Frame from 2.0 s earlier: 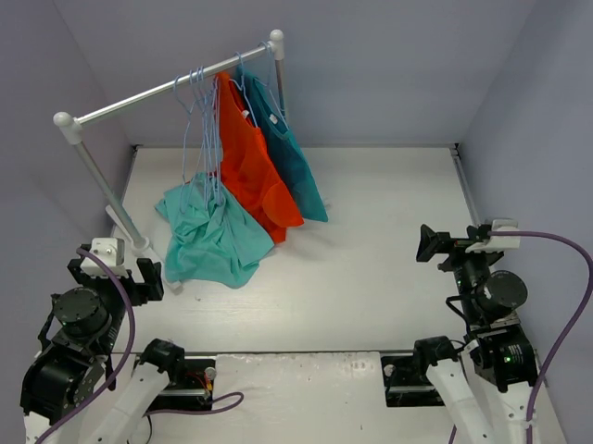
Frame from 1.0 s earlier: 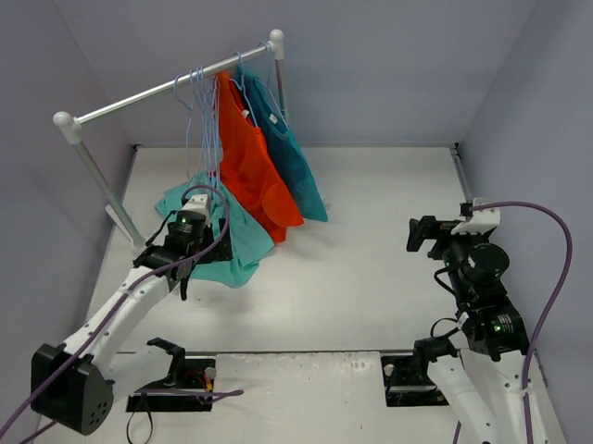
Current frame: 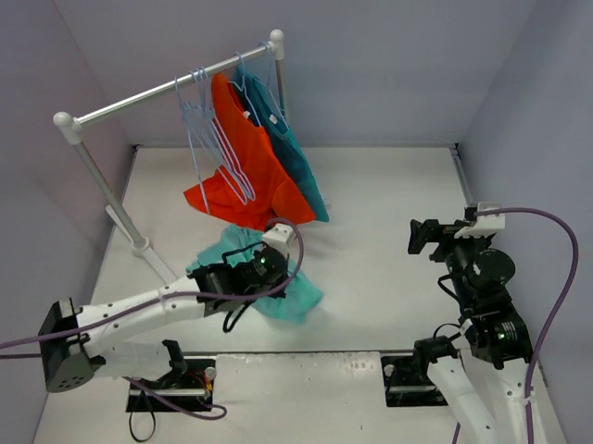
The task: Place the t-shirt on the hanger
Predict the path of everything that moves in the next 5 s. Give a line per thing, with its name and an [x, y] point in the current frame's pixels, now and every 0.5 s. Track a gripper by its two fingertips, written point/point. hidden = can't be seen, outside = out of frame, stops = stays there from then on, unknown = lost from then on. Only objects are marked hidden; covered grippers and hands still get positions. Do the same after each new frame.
mint green t-shirt: [258, 276] [303, 313] [322, 328] [322, 328] [328, 322] [340, 312] [347, 305] stops
robot's left gripper: [285, 277]/[285, 277] [271, 281]/[299, 290] [217, 285]/[245, 285] [218, 290]/[245, 289] [226, 294]/[249, 297] [250, 287]/[271, 294] [267, 276]/[287, 283] [269, 274]/[288, 281] [269, 274]/[288, 281] [270, 273]/[289, 280] [277, 272]/[297, 278]
robot's right gripper: [412, 218]/[451, 219] [374, 220]/[403, 212] [301, 288]/[318, 272] [289, 306]/[291, 304] [348, 231]/[352, 231] [348, 246]/[365, 244] [332, 289]/[350, 284] [342, 297]/[364, 295] [349, 294]/[364, 294] [356, 286]/[356, 286] [356, 249]/[356, 249]

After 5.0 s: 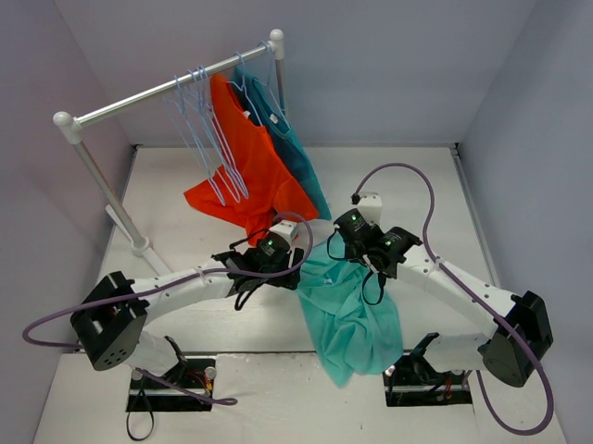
mint green t-shirt: [348, 309] [348, 309] [348, 309] [345, 301] [342, 291] [325, 262] [306, 228] [301, 248] [297, 269] stops
robot's left gripper: [277, 272]/[297, 278] [286, 272]/[304, 279] [288, 278]/[302, 286] [291, 276]/[296, 279] [292, 249]/[292, 249] [255, 136]/[255, 136] [249, 221]/[249, 221] [256, 277]/[256, 277] [263, 274]/[263, 274] [261, 275]/[261, 275] [259, 276]/[259, 276]
robot's right gripper: [356, 249]/[356, 249] [358, 248]/[358, 248] [358, 247]/[358, 247] [359, 245]/[359, 245] [360, 224]/[360, 224] [389, 121]/[389, 121] [356, 191]/[356, 191] [345, 257]/[345, 257] [343, 258]/[343, 258] [332, 244]/[346, 241] [290, 154]/[296, 151]

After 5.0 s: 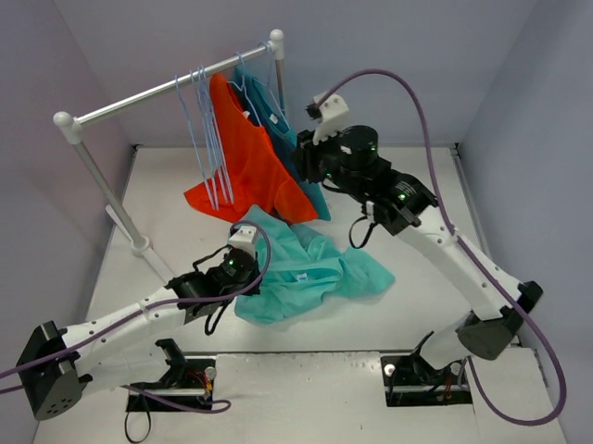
light blue wire hanger: [218, 141] [216, 141] [215, 141] [216, 141] [218, 140] [224, 139] [230, 135] [238, 130] [255, 133] [306, 166] [317, 215]
robot's left gripper: [259, 276]/[259, 276] [258, 279]/[258, 279] [256, 279]/[256, 279] [255, 278]/[255, 278] [255, 278]/[255, 278] [255, 277]/[255, 277] [254, 277]/[254, 277] [253, 277]/[253, 277] [251, 278]/[251, 278] [247, 275]/[247, 275] [238, 254]/[238, 254]
robot's right gripper: [289, 154]/[296, 151] [237, 157]/[244, 152] [219, 148]/[227, 144] [217, 153]/[223, 150] [222, 152]/[226, 150] [231, 158]/[231, 158] [239, 154]/[239, 154] [252, 139]/[252, 139] [276, 164]/[276, 164] [333, 189]/[333, 189] [344, 240]/[344, 240]

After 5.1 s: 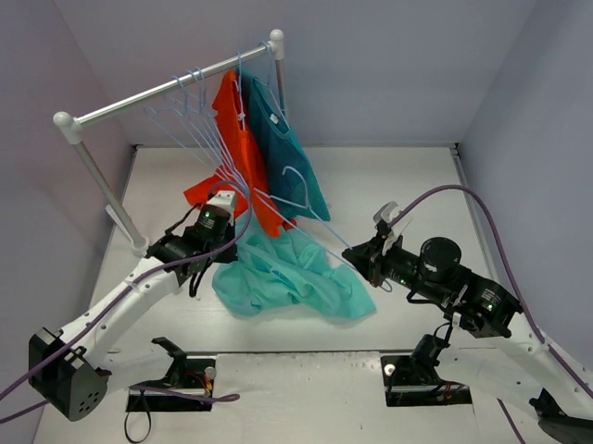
mint green t-shirt: [287, 272] [278, 270] [274, 270] [269, 271] [246, 267] [212, 249] [192, 235] [186, 228] [182, 213] [178, 196] [175, 202]
light blue wire hanger: [316, 229] [302, 254] [293, 265] [277, 262] [263, 244] [251, 219] [242, 203] [226, 194] [216, 179] [218, 162] [217, 166]
robot's left gripper: [234, 249]/[234, 249] [227, 242]/[227, 242] [226, 239]/[226, 239] [225, 243]/[225, 243] [216, 203]/[216, 203] [202, 186]/[202, 186] [183, 163]/[183, 163] [198, 163]/[198, 163] [203, 153]/[203, 153] [207, 157]/[208, 158] [203, 146]/[206, 148]
robot's right gripper: [342, 251]/[342, 251] [335, 270]/[335, 270] [328, 281]/[328, 281] [315, 280]/[315, 280] [304, 265]/[304, 265] [290, 242]/[290, 242] [285, 225]/[285, 225] [274, 222]/[274, 222] [256, 201]/[256, 201] [259, 186]/[259, 186] [257, 189]/[257, 189]

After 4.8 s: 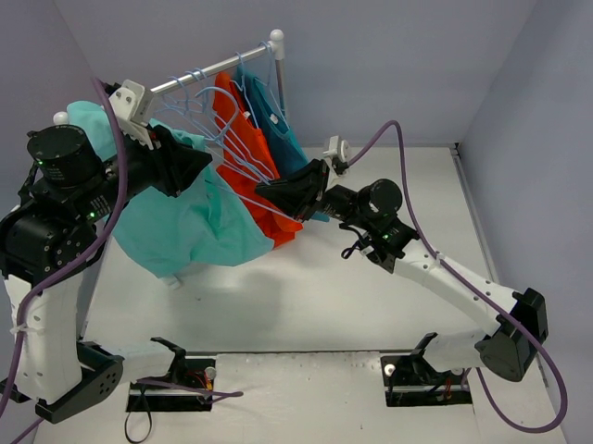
mint green t-shirt: [176, 198] [176, 207] [182, 216] [188, 226] [187, 232] [185, 247] [192, 259] [198, 261] [203, 261] stops
light blue wire hanger: [216, 163] [220, 172] [223, 184] [223, 194] [222, 200] [222, 212] [222, 217] [222, 217] [222, 210] [224, 202] [223, 201]
robot's left gripper: [206, 152]/[210, 154] [184, 138]/[214, 155] [170, 148]/[205, 178] [160, 151]/[190, 192] [183, 167]/[202, 208] [195, 197]/[196, 198] [207, 207]/[209, 212] [217, 212]/[217, 212] [215, 212]/[215, 212] [220, 207]/[220, 207] [218, 208]/[218, 208]
robot's right gripper: [257, 187]/[257, 187] [260, 195]/[260, 195] [265, 204]/[265, 204] [266, 216]/[266, 216] [267, 222]/[267, 222] [269, 225]/[269, 225] [271, 229]/[271, 229] [271, 228]/[271, 224] [305, 218]/[321, 205] [273, 257]/[287, 251] [261, 253]/[277, 248]

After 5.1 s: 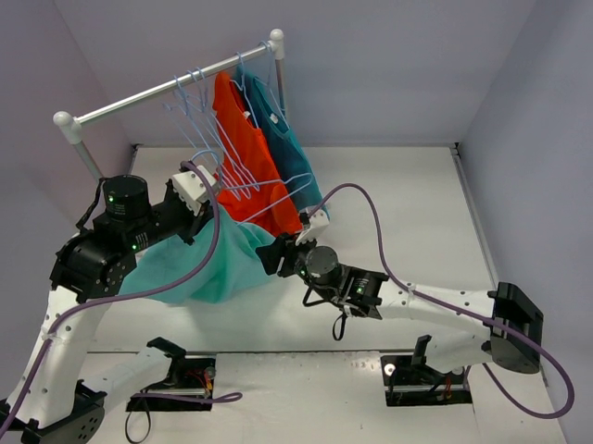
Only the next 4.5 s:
mint green t-shirt: [204, 257] [202, 260] [202, 267] [214, 270] [220, 266] [230, 260] [238, 253] [252, 250] [259, 248] [263, 244]
light blue wire hanger: [222, 201] [222, 206] [222, 218] [228, 238] [229, 236] [236, 232] [241, 225] [250, 221] [254, 223] [263, 218]
robot's left gripper: [218, 208]/[218, 208] [219, 213]/[219, 213] [217, 224]/[217, 224] [214, 243]/[214, 243] [212, 243]/[212, 243] [216, 243]/[216, 243] [220, 233]/[220, 233] [225, 236]/[225, 236] [229, 238]/[229, 238] [233, 239]/[233, 239]
robot's right gripper: [261, 249]/[274, 246] [257, 248]/[267, 245] [274, 240]/[274, 240] [306, 225]/[306, 225] [314, 223]/[314, 223] [323, 212]/[323, 212] [325, 200]/[325, 200] [332, 197]/[332, 197] [339, 194]/[339, 194] [341, 186]/[341, 186]

